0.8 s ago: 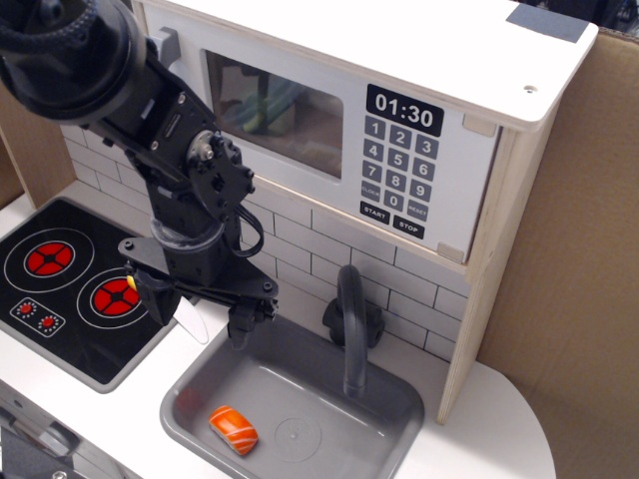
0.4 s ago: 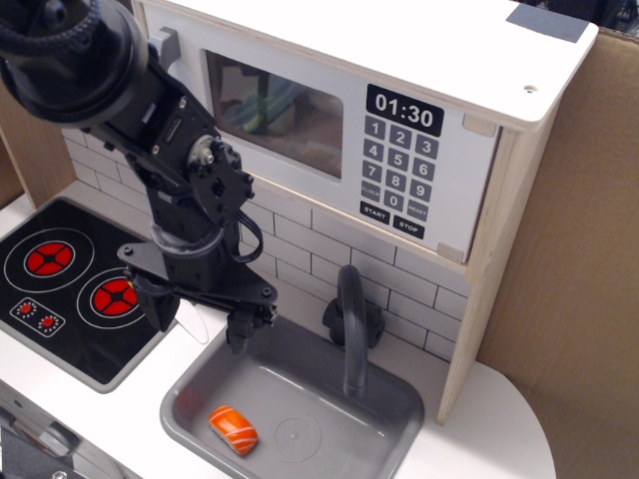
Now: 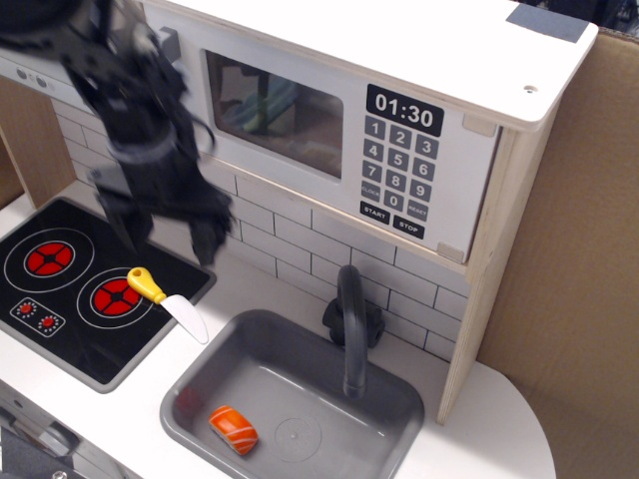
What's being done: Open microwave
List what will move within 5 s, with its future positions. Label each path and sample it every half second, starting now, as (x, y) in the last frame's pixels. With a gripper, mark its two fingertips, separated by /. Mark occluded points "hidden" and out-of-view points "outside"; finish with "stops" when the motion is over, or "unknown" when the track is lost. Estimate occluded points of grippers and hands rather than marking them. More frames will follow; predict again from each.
white microwave door with gray handle: (318, 135) (318, 135) (318, 135) (317, 135) (316, 136) (315, 137) (299, 150) (284, 163) stops
black robot gripper: (135, 247)/(206, 263) (104, 180)/(173, 194) (97, 131)/(163, 146) (123, 116)/(182, 132) (129, 115)/(172, 127) (136, 113)/(162, 123) (88, 156)/(120, 169) (21, 197)/(59, 216) (1, 157)/(17, 173) (5, 127)/(43, 138) (36, 129)/(105, 138)

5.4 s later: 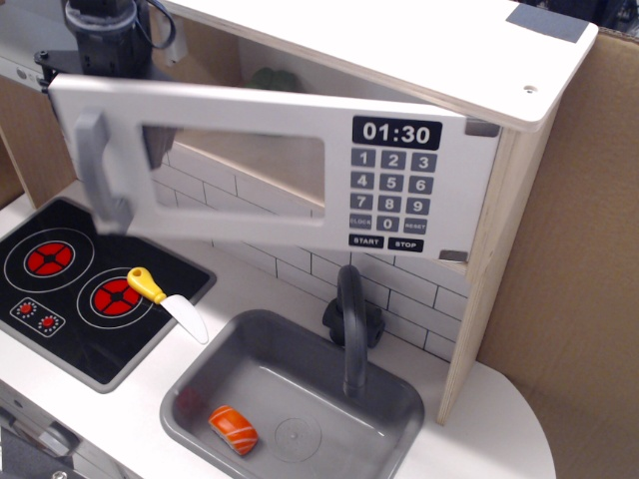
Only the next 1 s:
white microwave door with gray handle: (276, 172) (257, 223) (262, 252)
black robot gripper: (86, 155)/(156, 168) (67, 229)/(139, 246) (110, 267)/(183, 291)

